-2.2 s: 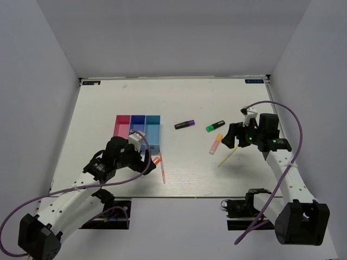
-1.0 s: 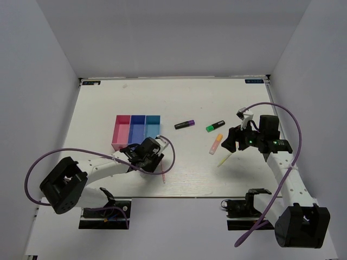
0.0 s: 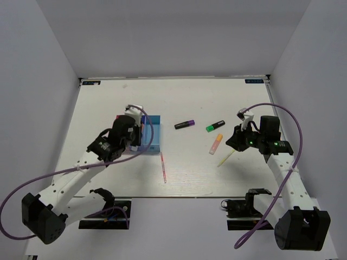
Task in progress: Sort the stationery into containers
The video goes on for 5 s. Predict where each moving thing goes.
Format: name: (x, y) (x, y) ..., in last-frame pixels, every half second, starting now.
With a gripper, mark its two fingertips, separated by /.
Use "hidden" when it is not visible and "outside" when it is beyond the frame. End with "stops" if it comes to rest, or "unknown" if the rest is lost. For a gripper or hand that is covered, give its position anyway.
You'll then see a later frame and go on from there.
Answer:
clear highlighter with orange cap: (138, 138) (122, 130) (125, 134) hidden hidden (125, 134) stops
pink highlighter with yellow-orange cap: (216, 144) (216, 144) (216, 144) (216, 144) (216, 144) (216, 144) (217, 145) (213, 145) (196, 140) (169, 127) (144, 118)
robot's left gripper: (136, 134)/(141, 135) (119, 126)/(124, 126) (118, 125)/(128, 126) (147, 137)/(158, 143) (159, 157)/(169, 166) (151, 161)/(162, 172) (135, 164)/(147, 174) (134, 164)/(146, 174) (131, 162)/(144, 172) (114, 153)/(129, 157) (99, 151)/(116, 152)
robot's right gripper: (226, 142)/(227, 142) (225, 143)/(228, 141) (223, 144)/(230, 140) (227, 144)/(230, 143) (219, 134)/(227, 133) (216, 139)/(224, 139) (214, 144)/(222, 144) (213, 143)/(217, 143) (201, 147)/(203, 147) (167, 115)/(169, 114) (138, 121)/(140, 119)

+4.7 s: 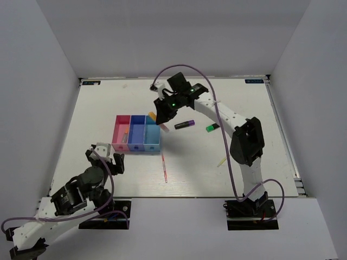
pink highlighter with yellow-orange cap: (159, 122) (135, 116) (119, 118) (120, 124) (120, 127) (120, 131) stops
robot's left gripper: (107, 151)/(123, 154) (99, 152)/(115, 152) (99, 152)/(116, 152) (100, 152)/(117, 153) (101, 152)/(117, 153) (108, 152)/(121, 154) (121, 157)/(135, 164) (138, 165)/(141, 167) (147, 161)/(158, 164) (156, 161)/(167, 162) (159, 164)/(167, 165)
robot's right gripper: (157, 123)/(159, 121) (132, 116)/(134, 115) (117, 118)/(119, 117) (118, 124)/(119, 122) (118, 125)/(122, 121) (146, 108)/(146, 108) (193, 143)/(200, 133) (208, 149)/(213, 144) (215, 146)/(219, 143) (220, 144)/(224, 141) (221, 144)/(226, 142)

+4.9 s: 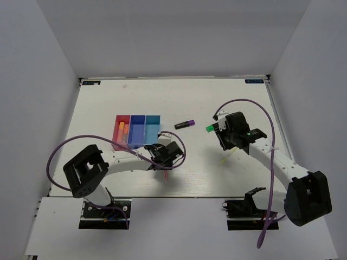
thin pink pen: (164, 167) (165, 167) (159, 157) (154, 146) (143, 131) (138, 130) hidden hidden hidden hidden hidden
robot's left gripper: (159, 164)/(167, 164) (162, 165)/(167, 165) (164, 167)/(166, 167) (168, 155)/(169, 155) (140, 124)/(141, 124) (134, 124)/(138, 124) (140, 124)/(140, 124) (146, 162)/(156, 167) (144, 163)/(154, 169) (142, 164)/(152, 170) (139, 163)/(150, 169)
robot's right gripper: (221, 144)/(226, 142) (222, 144)/(227, 142) (220, 145)/(230, 140) (219, 146)/(232, 139) (221, 146)/(226, 144) (218, 149)/(229, 142) (224, 147)/(227, 145) (229, 153)/(233, 150) (224, 157)/(232, 158) (225, 154)/(232, 155) (229, 153)/(229, 153)

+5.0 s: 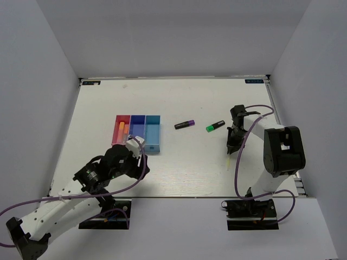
thin yellow pen: (229, 155) (213, 142) (171, 104) (143, 112) (141, 123) (140, 131) (142, 132) (142, 132) hidden hidden hidden
robot's left gripper: (139, 163)/(149, 169) (132, 160)/(144, 165) (119, 153)/(132, 156) (117, 153)/(130, 155) (118, 153)/(131, 156) (120, 154)/(131, 156) (139, 146)/(151, 151) (183, 117)/(194, 125) (182, 121)/(192, 127) (184, 122)/(190, 126) (184, 124)/(187, 127)
robot's right gripper: (229, 153)/(229, 153) (212, 136)/(212, 136) (168, 101)/(168, 101) (141, 110)/(141, 110) (134, 115)/(134, 115) (136, 121)/(140, 118) (187, 123)/(197, 112) (211, 152)/(219, 145) (218, 151)/(220, 149) (219, 150)/(222, 148) (221, 150)/(226, 146)

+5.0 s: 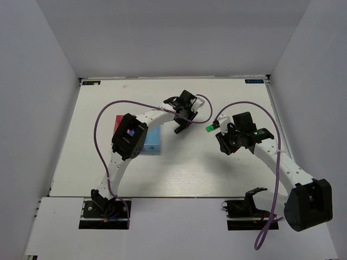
black marker with purple cap: (183, 127) (165, 119) (155, 122) (152, 125) (152, 131) (152, 134) stops
black marker with green cap: (215, 126) (215, 126) (215, 126) (215, 126) (215, 126) (215, 126) (215, 126) (215, 126) (215, 129) (207, 136) (185, 128)
robot's left gripper: (184, 124)/(188, 127) (169, 112)/(174, 114) (153, 117)/(159, 118) (150, 121)/(155, 121) (150, 121)/(156, 122) (142, 152)/(154, 157) (134, 163)/(147, 170) (134, 163)/(146, 169) (133, 162)/(145, 168) (131, 161)/(144, 167) (128, 159)/(141, 164)
robot's right gripper: (221, 150)/(225, 146) (225, 151)/(226, 150) (224, 152)/(226, 151) (223, 154)/(227, 151) (221, 155)/(229, 149) (217, 141)/(216, 131) (218, 123)/(214, 114) (221, 129)/(216, 121) (220, 128)/(220, 128) (210, 141)/(210, 141) (194, 130)/(194, 130)

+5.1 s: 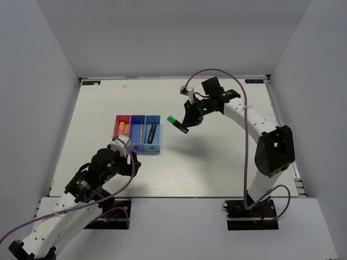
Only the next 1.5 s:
black marker with green cap: (178, 125) (154, 124) (152, 125) (155, 132)
robot's right gripper: (181, 127)/(181, 126) (156, 126)/(156, 126) (154, 126)/(154, 126) (152, 128)/(157, 127)

